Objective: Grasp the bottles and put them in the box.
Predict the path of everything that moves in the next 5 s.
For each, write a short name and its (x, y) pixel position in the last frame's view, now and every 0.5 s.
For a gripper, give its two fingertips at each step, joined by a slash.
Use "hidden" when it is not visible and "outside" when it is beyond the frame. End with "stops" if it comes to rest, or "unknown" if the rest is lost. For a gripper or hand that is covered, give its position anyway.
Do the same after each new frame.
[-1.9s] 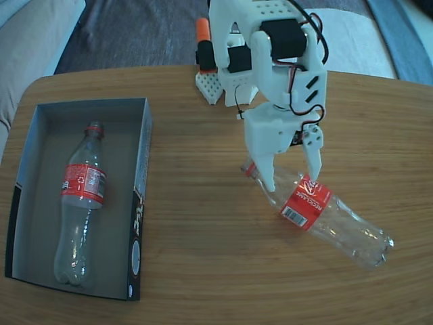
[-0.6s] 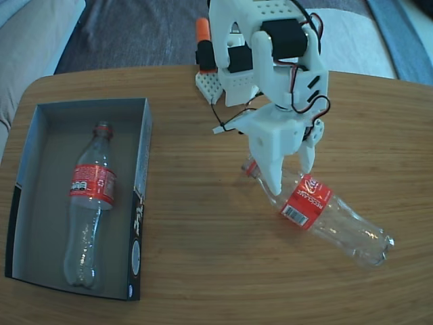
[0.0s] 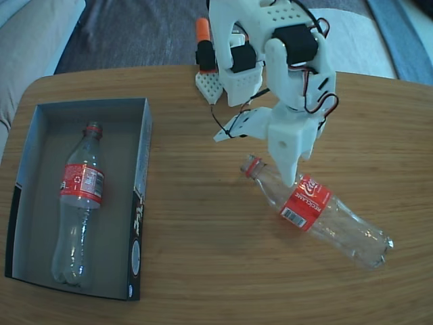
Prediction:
clear plastic bottle with red label: (323, 214) (323, 214) (323, 214) (323, 214) (323, 214) (325, 214) (326, 213) (326, 213) (327, 216) (312, 234) (291, 258)
clear plastic bottle with red label: (79, 206) (89, 207) (87, 207) (85, 207) (83, 207) (87, 207) (92, 208) (86, 207) (84, 207) (88, 207) (92, 208)
gripper: (291, 186)/(305, 165) (287, 181)/(301, 160) (268, 183)/(285, 163) (262, 181)/(279, 161) (263, 178)/(280, 159) (265, 180)/(283, 161) (263, 182)/(280, 164) (259, 183)/(277, 165) (254, 184)/(264, 175) (241, 196)/(253, 188) (216, 209)/(231, 204)

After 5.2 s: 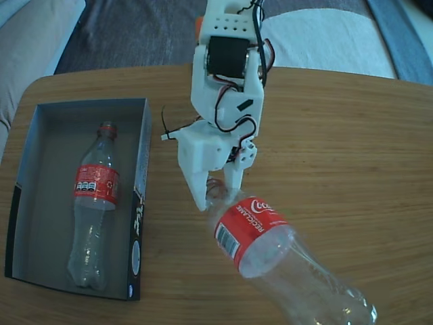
clear plastic bottle with red label: (284, 265) (272, 258) (220, 256) (120, 252) (75, 229) (66, 215) (56, 201) (52, 199) (42, 185) (36, 183) (31, 191)
gripper: (207, 212)/(223, 207) (199, 197)/(216, 193) (169, 187)/(188, 186) (108, 183)/(128, 185) (67, 153)/(85, 156) (51, 127)/(67, 130) (49, 123)/(64, 127) (47, 123)/(61, 127) (42, 111)/(55, 115) (31, 111)/(43, 116) (25, 125)/(36, 129)

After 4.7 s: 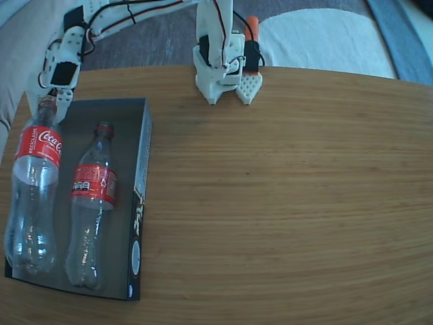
clear plastic bottle with red label: (35, 190) (28, 192) (31, 190) (36, 190) (38, 196) (36, 196) (42, 199) (49, 200) (46, 200) stops
gripper: (30, 120)/(42, 124) (23, 125)/(34, 128) (23, 118)/(34, 122) (31, 125)/(42, 129) (30, 130)/(42, 133) (30, 127)/(44, 132) (30, 128)/(45, 133) (31, 129)/(64, 141) (28, 121)/(68, 142) (18, 132)/(58, 163) (25, 152)/(65, 195)

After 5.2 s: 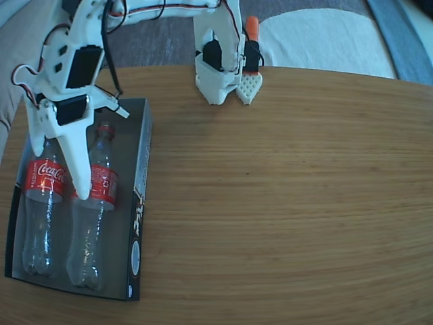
gripper: (33, 156)/(72, 203) (69, 157)/(99, 208) (97, 161)/(96, 220) (123, 150)/(113, 208) (158, 134)/(156, 187) (174, 123)/(169, 172) (183, 121)/(179, 166) (201, 146)/(192, 188) (216, 156)/(215, 198) stops

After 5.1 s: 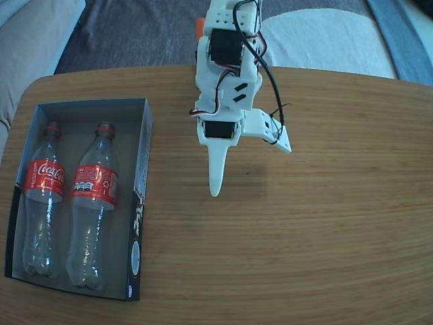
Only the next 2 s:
gripper: (216, 156)/(214, 197) (216, 156)/(214, 195) (215, 158)/(215, 159) (215, 158)/(215, 159) unknown

